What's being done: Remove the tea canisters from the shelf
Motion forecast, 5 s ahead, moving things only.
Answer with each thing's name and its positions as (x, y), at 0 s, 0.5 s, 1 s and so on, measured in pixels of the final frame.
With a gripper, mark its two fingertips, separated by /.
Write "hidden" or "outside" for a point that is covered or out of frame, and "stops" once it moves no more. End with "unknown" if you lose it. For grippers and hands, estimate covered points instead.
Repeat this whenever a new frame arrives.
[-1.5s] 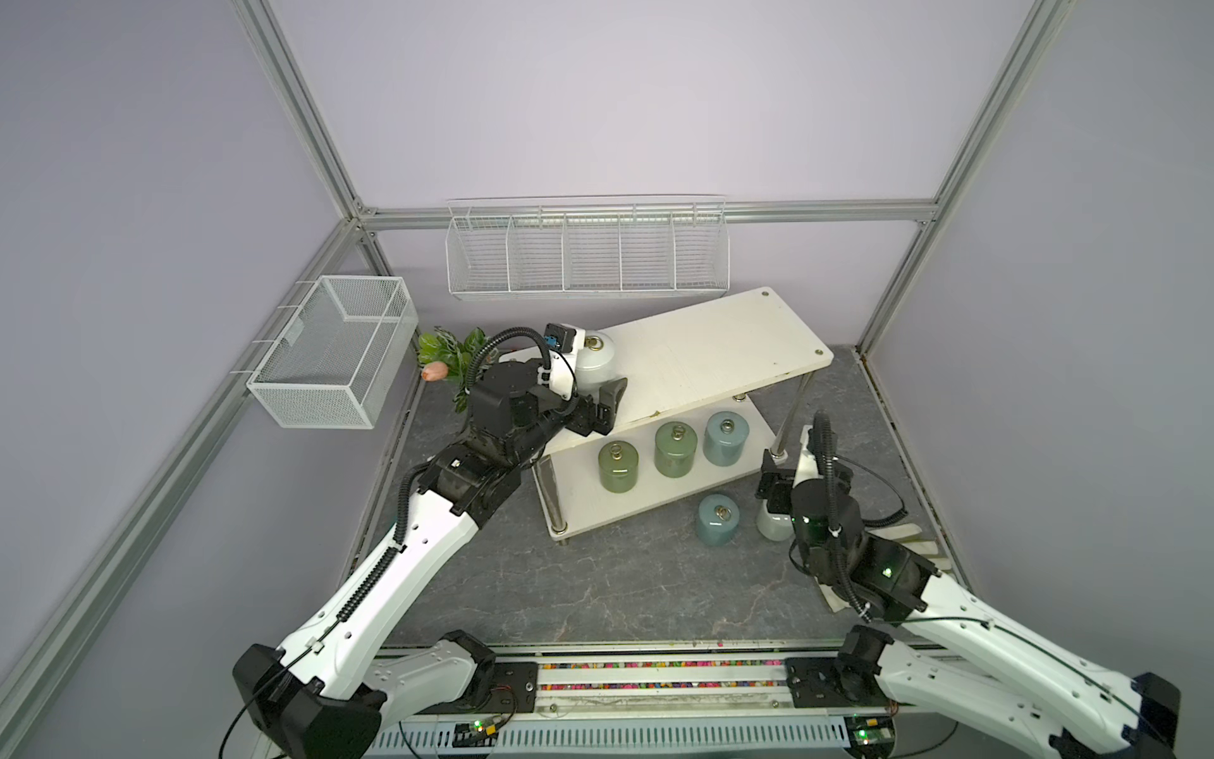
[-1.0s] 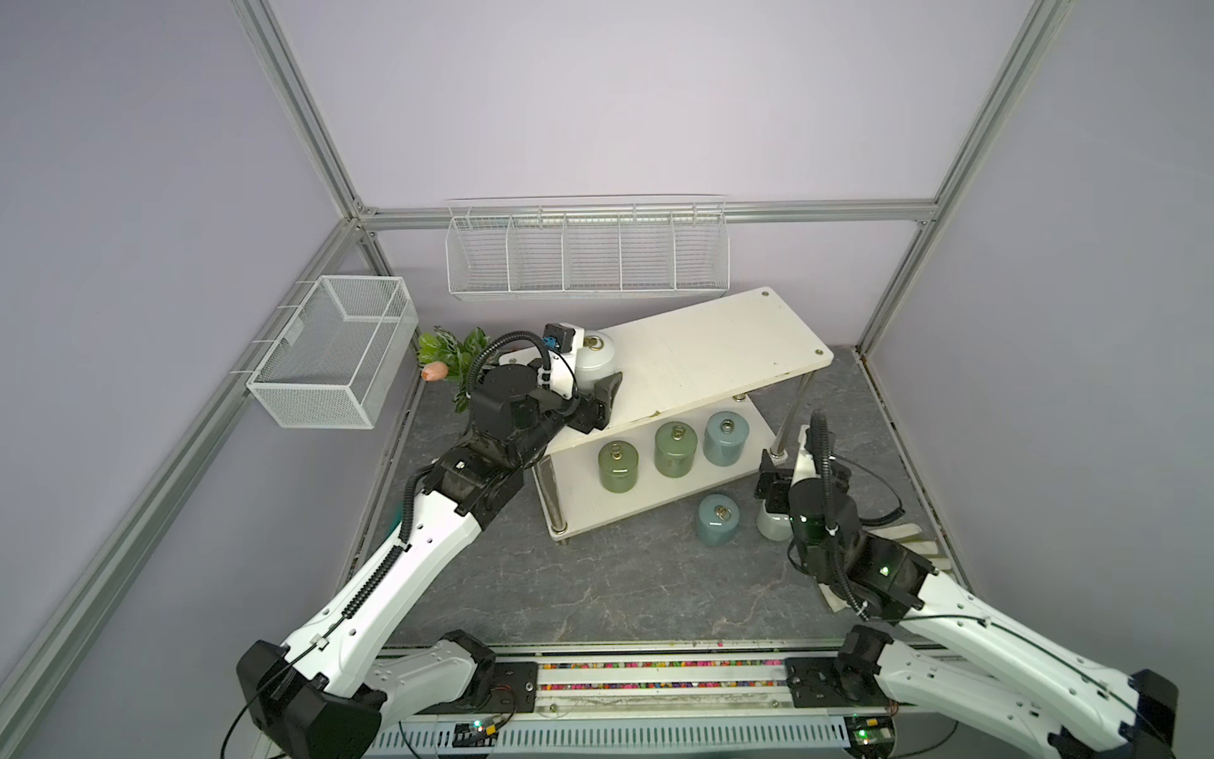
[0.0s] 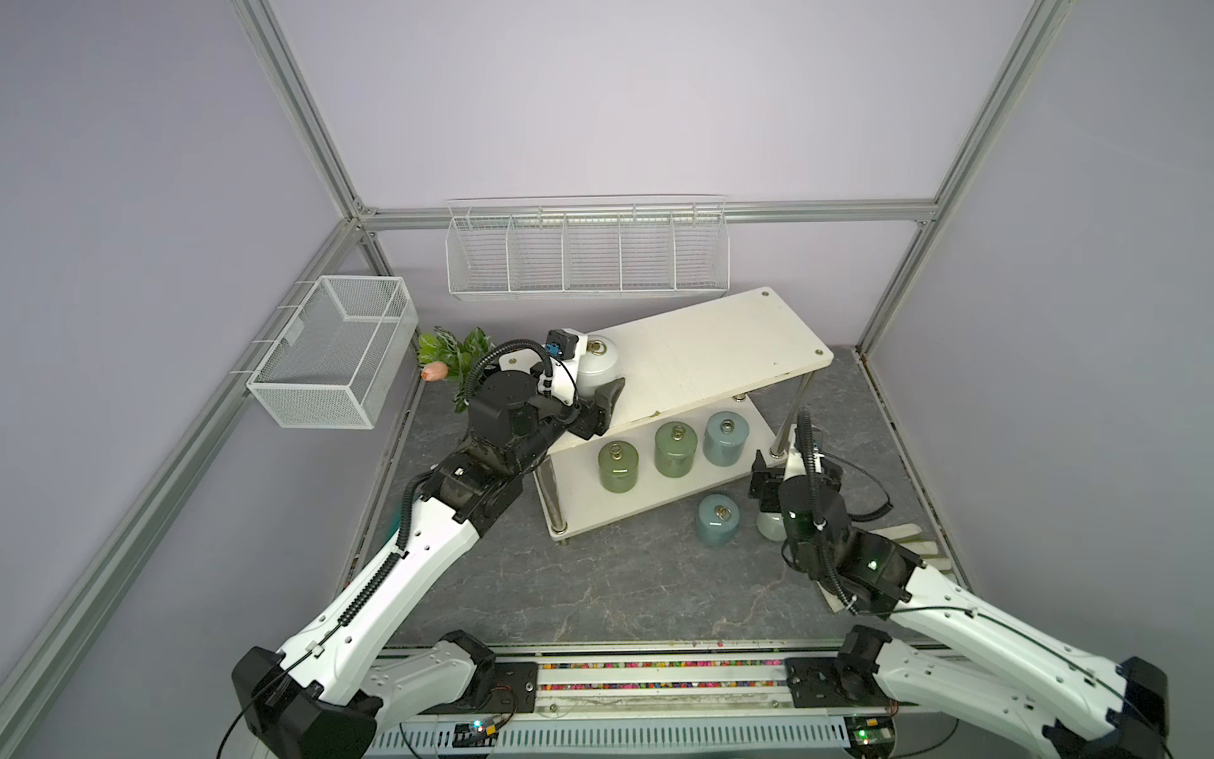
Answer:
white tea canister: (596, 362) (601, 371) (607, 379) (621, 405) (635, 431) (650, 460) (665, 500) (666, 530) (663, 541) (670, 549) (669, 551)
robot's left gripper: (580, 363)/(622, 382) (587, 365)/(628, 386) (591, 375)/(632, 401) (589, 380)/(630, 409) (622, 414)/(659, 450) (637, 448)/(671, 486) (657, 487)/(687, 527) (658, 515)/(686, 554) (650, 533)/(677, 571) (660, 542)/(686, 577) (657, 546)/(685, 578)
robot's right gripper: (758, 452)/(810, 454) (757, 451)/(808, 453) (754, 452)/(805, 453) (752, 451)/(803, 452) (760, 450)/(813, 452) (775, 442)/(829, 447) (777, 443)/(833, 447) (777, 440)/(833, 443) (769, 438)/(825, 438) (758, 439)/(813, 438) (759, 439)/(814, 437)

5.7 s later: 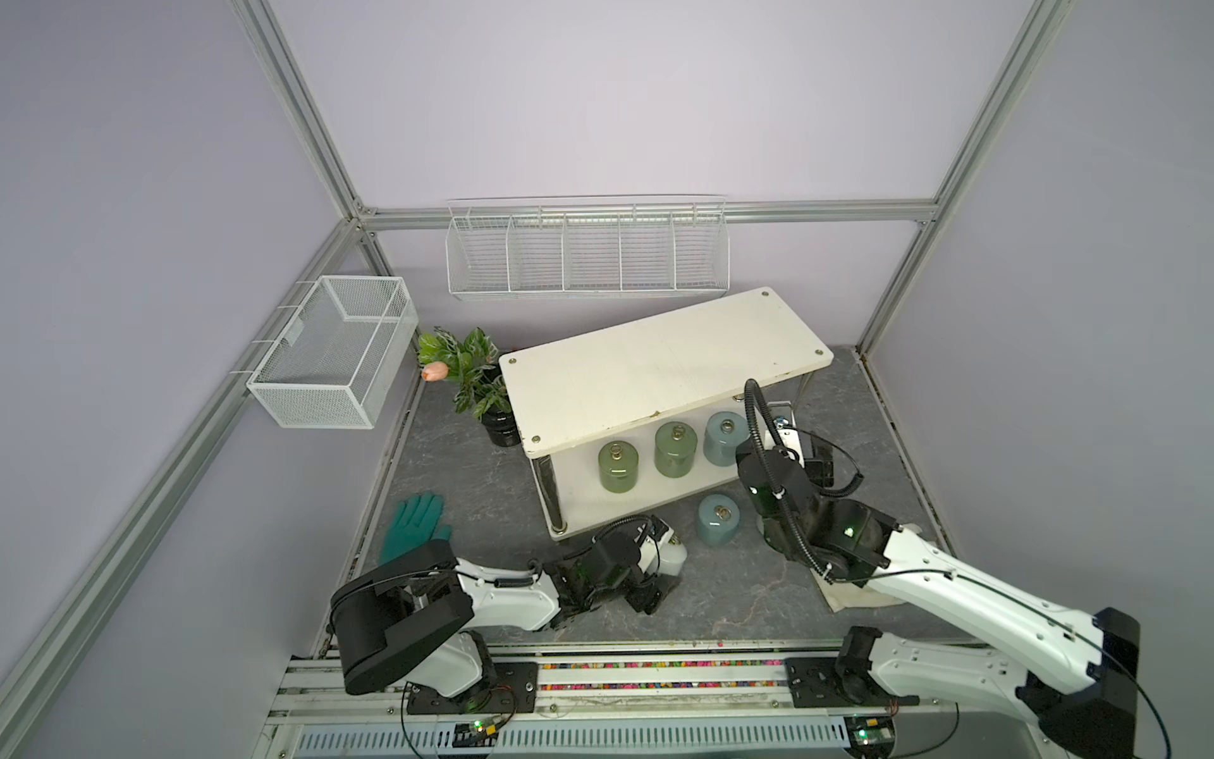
robot's left gripper: (650, 552)/(678, 581) (647, 555)/(675, 582) (665, 534)/(695, 559) (651, 532)/(685, 559) (644, 529)/(683, 559) (614, 551)/(655, 579) (573, 536)/(616, 550) (557, 540)/(596, 543) (536, 533)/(588, 530) stops
robot's right gripper: (755, 436)/(810, 434) (757, 432)/(812, 430) (756, 430)/(811, 428) (748, 427)/(803, 424) (754, 426)/(810, 424) (758, 429)/(814, 428) (756, 440)/(812, 437) (746, 452)/(799, 449) (741, 466)/(790, 466) (731, 459)/(776, 461) (715, 463)/(758, 465)

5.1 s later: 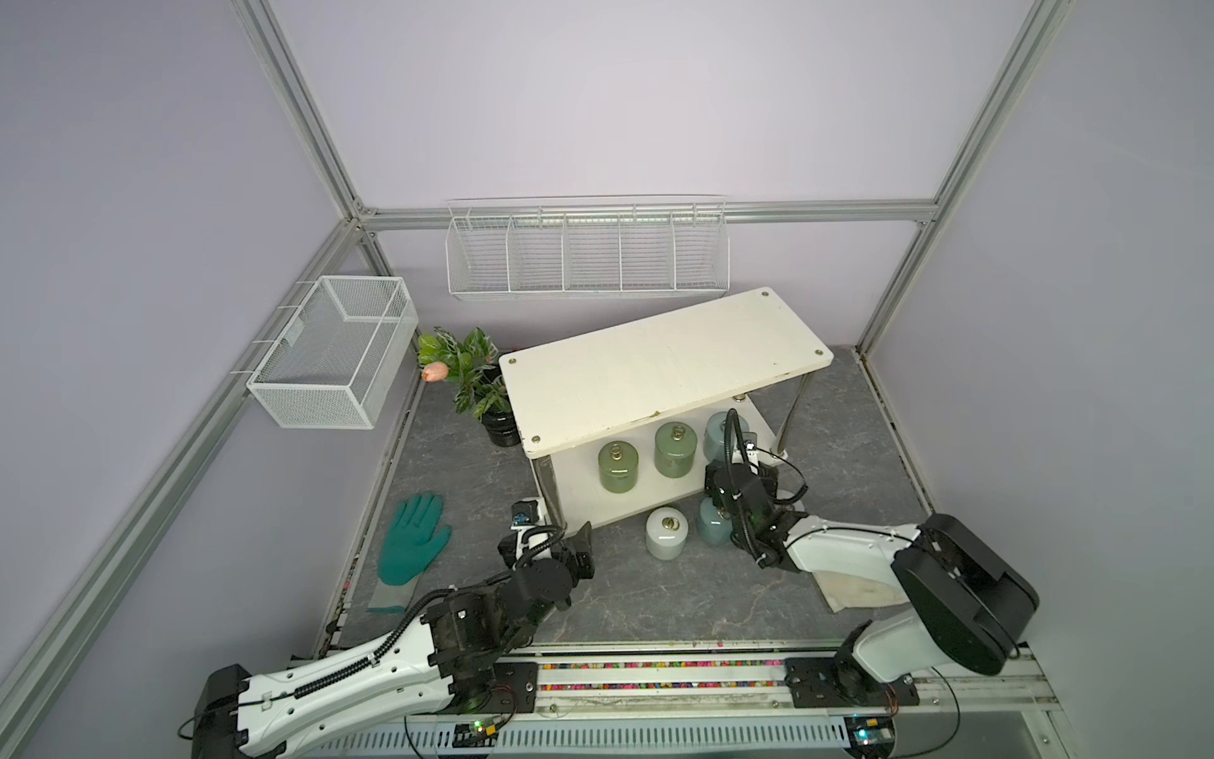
blue tea canister: (725, 438) (728, 434) (728, 433) (728, 431) (730, 431) (730, 431) (730, 431) (731, 431) (735, 432) (744, 436) (753, 448)
robot's right gripper: (714, 462)/(756, 464) (714, 453)/(755, 455) (709, 449)/(751, 450) (707, 443)/(748, 445) (707, 440)/(747, 441) (706, 429)/(747, 432) (709, 430)/(746, 432) (708, 429)/(745, 432) (712, 433)/(750, 433) (723, 438)/(762, 437) (735, 450)/(776, 449)

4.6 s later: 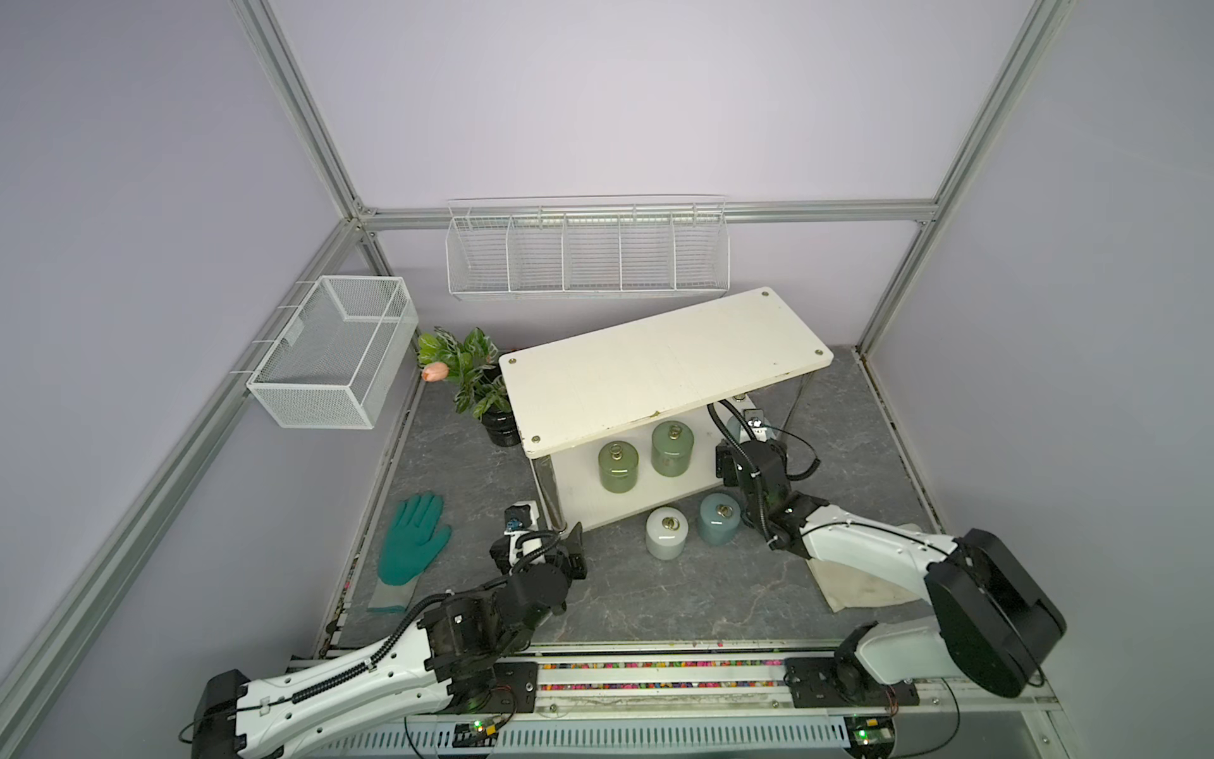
blue tea canister: (746, 436) (755, 451) (761, 477) (757, 507) (755, 529) (753, 541) (750, 543) stops
robot's right gripper: (724, 441)/(764, 439) (735, 452)/(777, 451) (742, 485)/(784, 483) (733, 514)/(776, 510) (731, 537)/(774, 532) (732, 549)/(774, 544) (724, 552)/(764, 549) (723, 552)/(772, 551) (728, 552)/(772, 550) (732, 550)/(777, 547) (733, 541)/(780, 536)

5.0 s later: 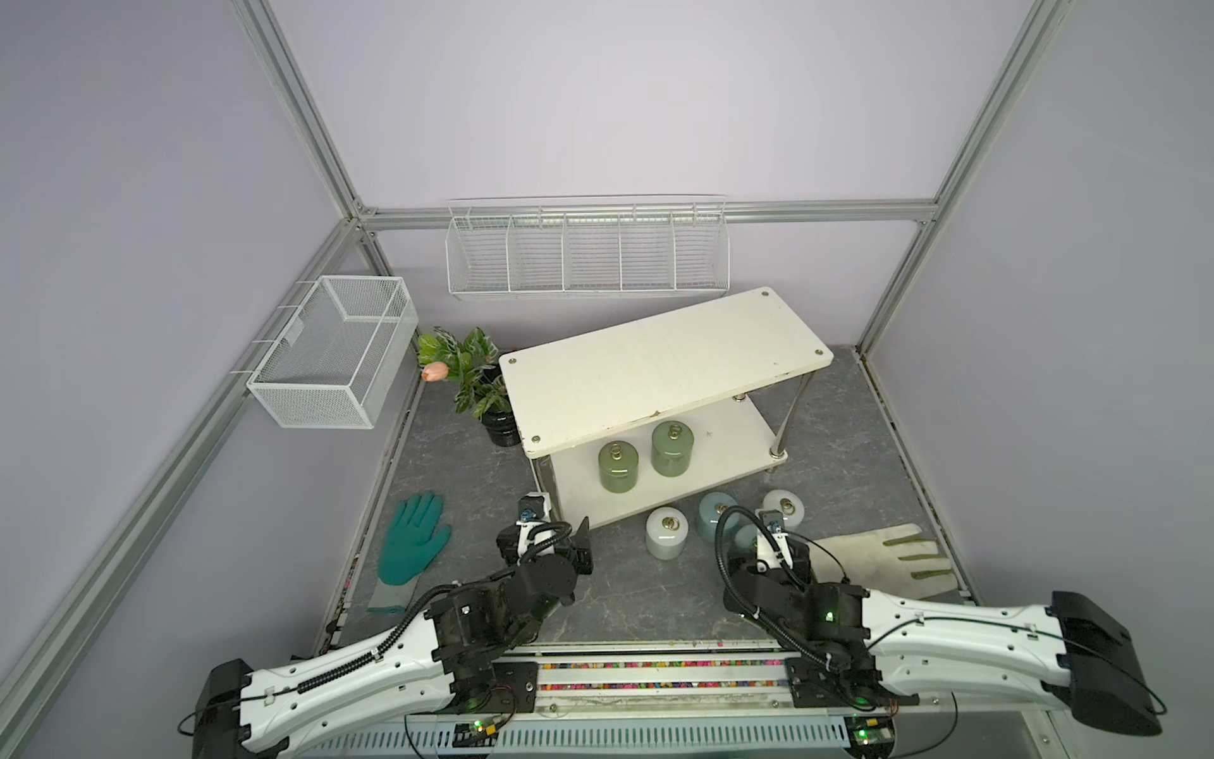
robot's right gripper: (733, 541)/(780, 536) (717, 525)/(765, 515) (696, 502)/(740, 490) (672, 478)/(713, 466) (660, 473)/(699, 460) (653, 468)/(692, 455) (652, 465)/(690, 453) (652, 459)/(690, 447) (648, 452)/(686, 441) stops

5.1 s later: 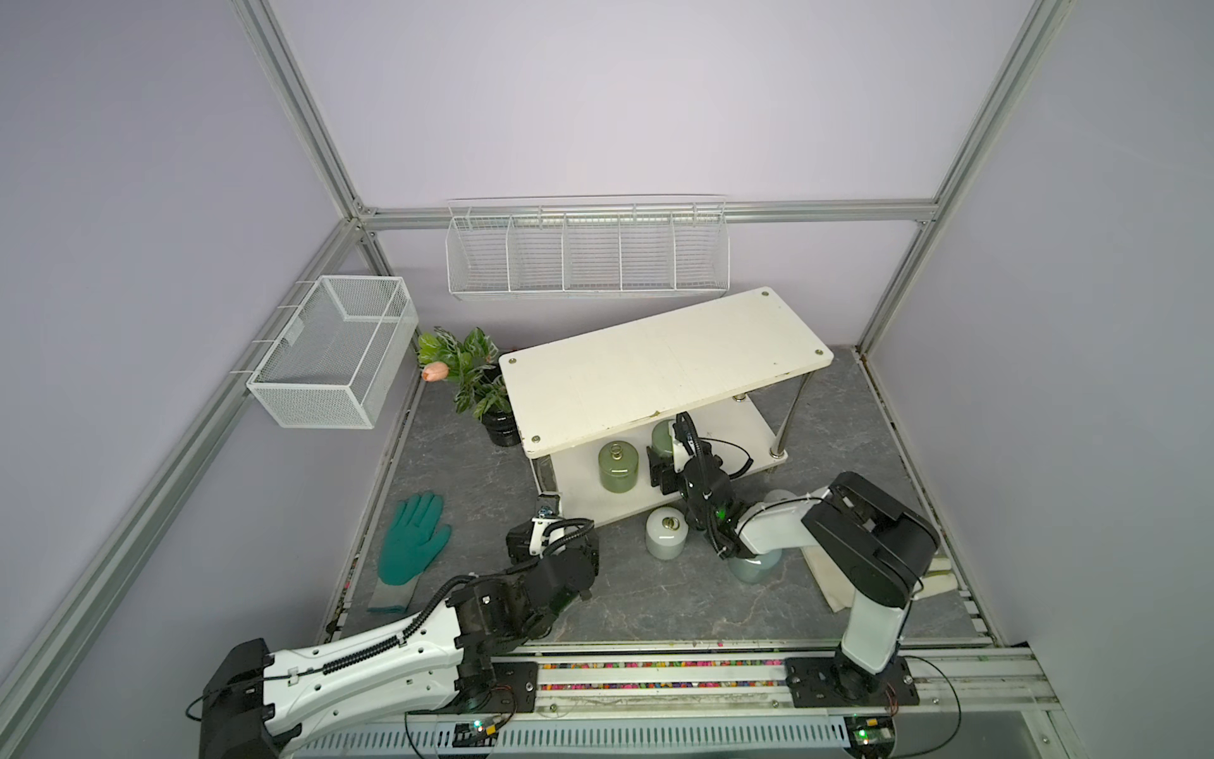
green tea canister: (671, 446) (673, 448) (679, 446) (685, 462) (696, 491) (703, 527) (703, 549) (698, 558) stops
robot's right gripper: (649, 448)/(684, 438) (652, 451)/(687, 440) (656, 450)/(692, 437) (660, 461)/(698, 445) (677, 502)/(715, 483) (683, 541)/(719, 517) (685, 560)/(721, 537) (680, 571)/(714, 548) (680, 574)/(714, 553) (682, 575)/(717, 555) (678, 585)/(719, 559)

